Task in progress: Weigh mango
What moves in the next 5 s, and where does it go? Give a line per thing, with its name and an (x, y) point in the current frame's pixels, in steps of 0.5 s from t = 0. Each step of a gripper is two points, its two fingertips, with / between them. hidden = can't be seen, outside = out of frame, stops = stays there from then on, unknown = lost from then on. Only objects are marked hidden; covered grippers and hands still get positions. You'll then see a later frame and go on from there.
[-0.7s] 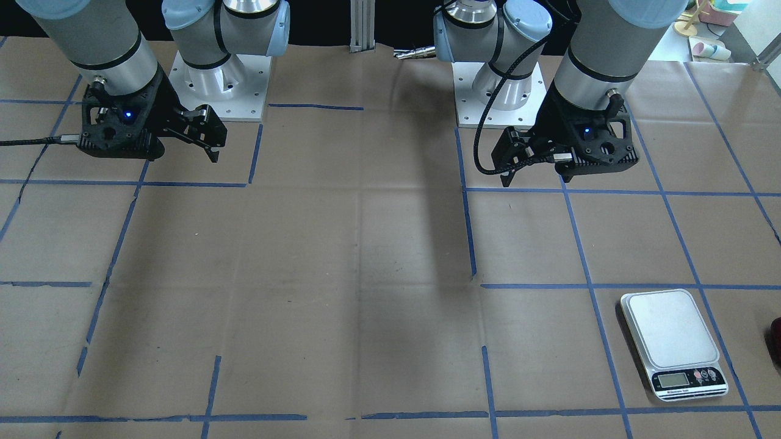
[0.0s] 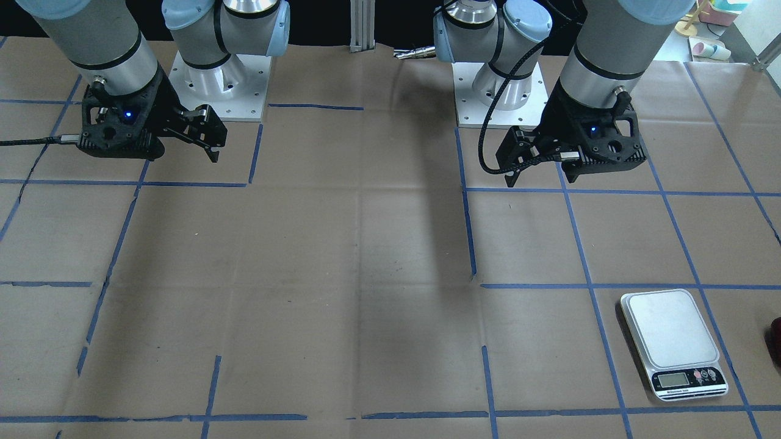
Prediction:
red-yellow mango: (779, 341) (779, 341) (779, 341) (779, 341) (779, 341) (779, 341) (779, 341) hidden (740, 300) (730, 306) (714, 316)
robot's left gripper: (567, 180)/(512, 184) (632, 205)/(578, 214) (755, 251)/(704, 259) outside outside outside/(780, 353) outside/(777, 356) outside outside/(762, 314) (719, 317)/(689, 320) (707, 329)/(678, 332)

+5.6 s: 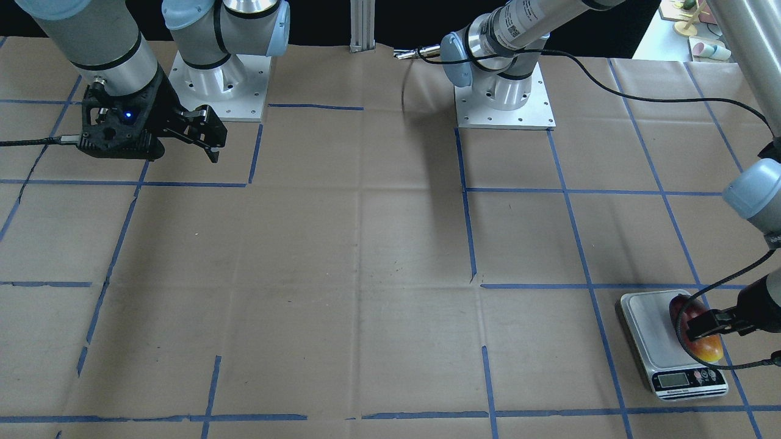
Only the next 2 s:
robot's left gripper: (733, 331)/(690, 337) (759, 285)/(710, 293) (654, 207)/(600, 219) (554, 178)/(501, 187) (545, 176)/(493, 182)

